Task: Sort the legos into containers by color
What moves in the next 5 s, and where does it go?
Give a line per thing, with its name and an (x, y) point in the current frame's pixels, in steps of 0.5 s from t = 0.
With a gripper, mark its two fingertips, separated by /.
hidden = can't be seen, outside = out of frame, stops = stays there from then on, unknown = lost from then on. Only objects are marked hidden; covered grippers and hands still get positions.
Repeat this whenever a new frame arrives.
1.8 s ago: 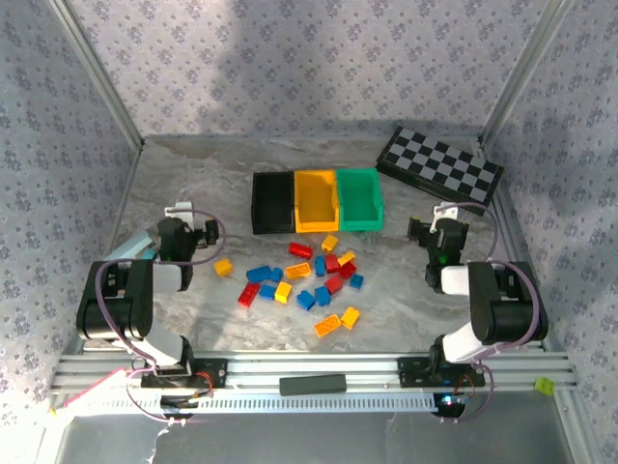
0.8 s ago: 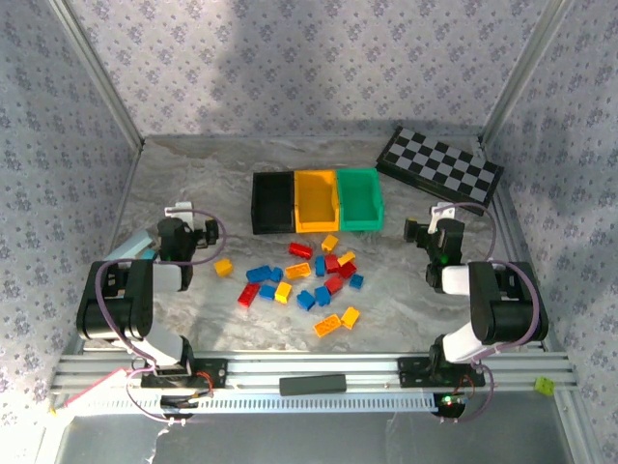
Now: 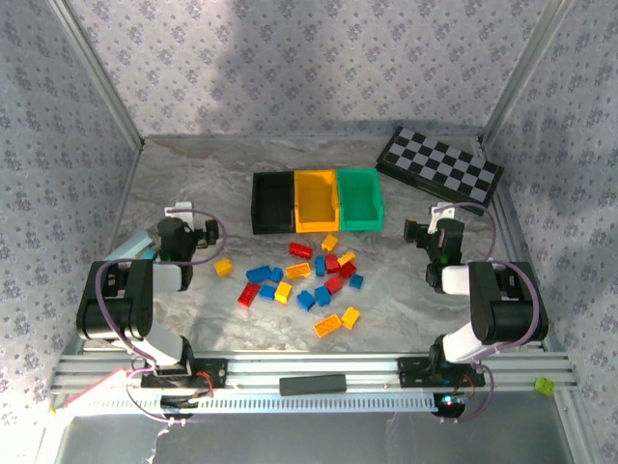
robot's left gripper: (176, 222)/(209, 219) (179, 223)/(211, 221) (175, 215)/(208, 210) (191, 242)/(218, 228) (234, 279)/(262, 269) (246, 272)/(272, 270) (249, 270)/(274, 269) (240, 268)/(264, 270) (239, 266)/(263, 268) (236, 260)/(262, 262) (247, 259)/(273, 266)
robot's right gripper: (414, 220)/(447, 222) (412, 220)/(445, 221) (410, 196)/(445, 199) (359, 218)/(390, 215) (342, 230)/(376, 221) (349, 232)/(383, 223) stops

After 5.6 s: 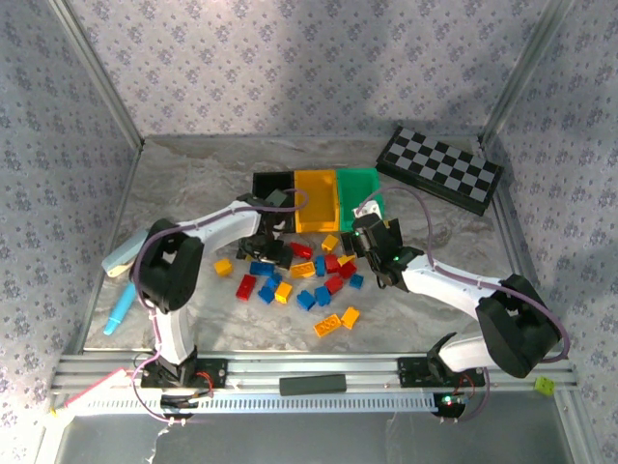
long blue lego brick: (262, 269) (263, 270) (263, 270) (265, 252) (265, 206) hidden hidden (277, 213) stops
long red lego brick: (246, 287) (246, 287) (246, 287) (246, 287) (246, 287) (246, 287) (248, 288) (249, 288) (255, 274) (280, 227) (305, 205)
small blue lego brick: (273, 281) (275, 281) (275, 280) (275, 280) (275, 280) (275, 280) (276, 280) (279, 274) (283, 264) stops
robot's left gripper: (252, 261)/(281, 267) (250, 264)/(280, 268) (253, 268)/(276, 271) (254, 250)/(275, 252) (251, 198)/(280, 199) (239, 234)/(270, 237) (236, 286)/(260, 288) (245, 287)/(259, 288) (250, 278)/(257, 278) (276, 224)/(283, 225) (306, 191)/(314, 192)
robot's right gripper: (350, 233)/(383, 225) (349, 233)/(383, 224) (348, 233)/(382, 224) (347, 233)/(381, 224) (347, 234)/(380, 225) (345, 234)/(379, 225) (342, 236)/(376, 226) (342, 235)/(375, 225) (342, 235)/(375, 225) (350, 227)/(384, 220) (367, 224)/(402, 222)

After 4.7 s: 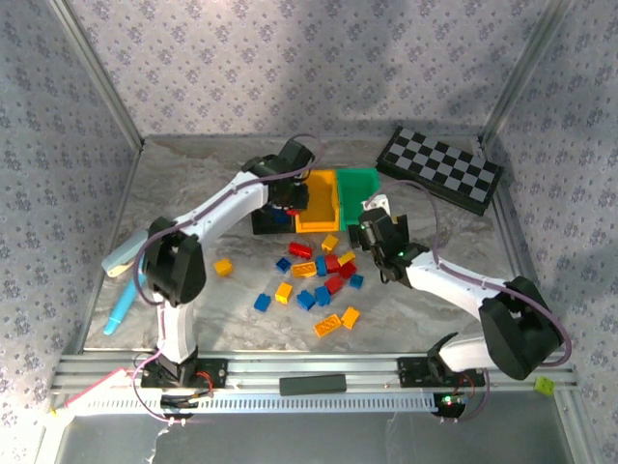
long red lego brick: (294, 204) (313, 205) (315, 207) (316, 209) (317, 210) (317, 210) (317, 210) (317, 210) (317, 210) hidden (317, 210)
small red lego brick: (334, 284) (334, 284) (334, 284) (334, 284) (334, 284) hidden hidden hidden hidden (358, 211) (358, 211)
robot's left gripper: (292, 203)/(299, 204) (304, 193)/(319, 196) (292, 219)/(311, 223) (301, 273)/(317, 284) (305, 280)/(319, 292) (320, 279)/(334, 291) (330, 281)/(336, 287) (332, 238)/(339, 243) (352, 186)/(360, 189) (335, 205)/(353, 212) (314, 247)/(332, 257)
robot's right gripper: (357, 225)/(392, 220) (367, 224)/(402, 222) (366, 224)/(401, 223) (368, 223)/(402, 224) (369, 223)/(403, 224) (371, 223)/(405, 225) (371, 223)/(406, 224) (374, 223)/(408, 225) (384, 223)/(418, 228) stops

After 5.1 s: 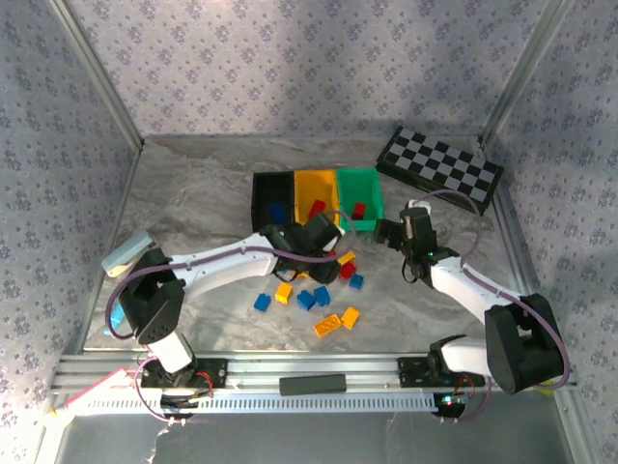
small blue lego brick: (323, 296) hidden hidden hidden hidden hidden hidden hidden (264, 214) stops
robot's left gripper: (315, 259)/(332, 271) (316, 284)/(331, 298) (317, 293)/(324, 301) (315, 266)/(324, 274) (270, 211)/(281, 215) (263, 200)/(287, 203) (261, 230)/(285, 237) (273, 265)/(294, 277) (290, 286)/(307, 300) (305, 286)/(322, 301) (312, 280)/(330, 296)

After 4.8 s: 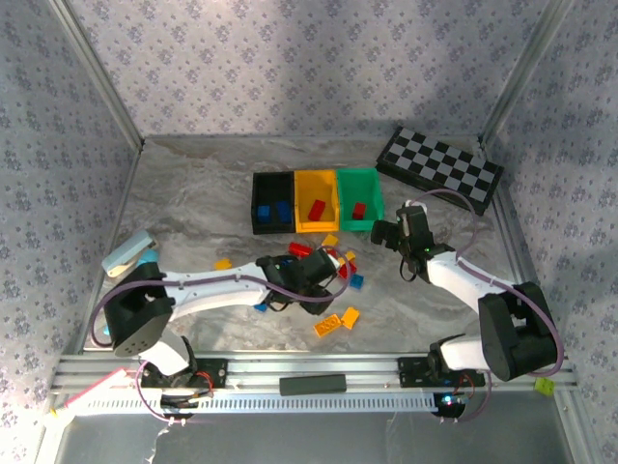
robot's left gripper: (306, 283)/(324, 299) (314, 294)/(332, 309) (310, 295)/(325, 306) (314, 287)/(333, 300) (325, 286)/(331, 291) (290, 229)/(299, 231) (264, 197)/(285, 201) (248, 222)/(273, 225) (235, 243)/(258, 245) (205, 251)/(226, 246) (203, 253)/(224, 247)
robot's right gripper: (380, 228)/(412, 235) (381, 227)/(412, 235) (381, 227)/(413, 235) (381, 227)/(413, 235) (381, 227)/(413, 235) (381, 227)/(413, 235) (379, 228)/(411, 235) (367, 231)/(397, 235) (346, 274)/(369, 275) (345, 278)/(356, 278) (344, 270)/(352, 270)

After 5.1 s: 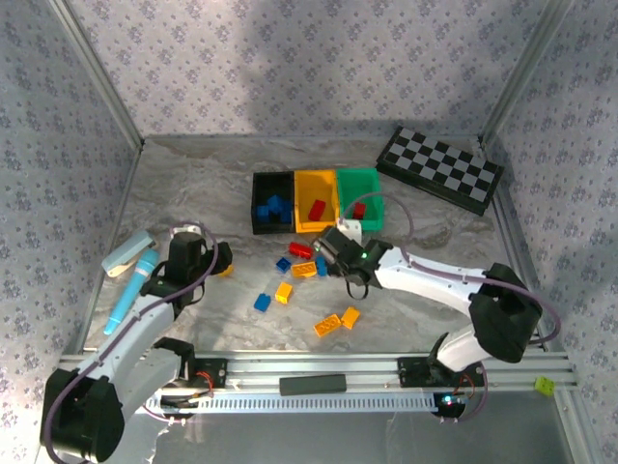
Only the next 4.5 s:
small red lego brick: hidden (343, 268) (343, 268) (343, 268) (343, 268) hidden hidden (292, 218) hidden (321, 215)
robot's left gripper: (203, 254)/(224, 248) (203, 259)/(223, 252) (207, 260)/(227, 253) (214, 260)/(234, 253) (219, 258)/(238, 252) stops
robot's right gripper: (337, 258)/(345, 259) (272, 188)/(280, 187) (274, 207)/(292, 205) (330, 250)/(349, 250) (338, 260)/(354, 262) (340, 262)/(347, 263) (323, 242)/(329, 243) (297, 204)/(303, 203) (320, 193)/(326, 193) (314, 192)/(331, 192)

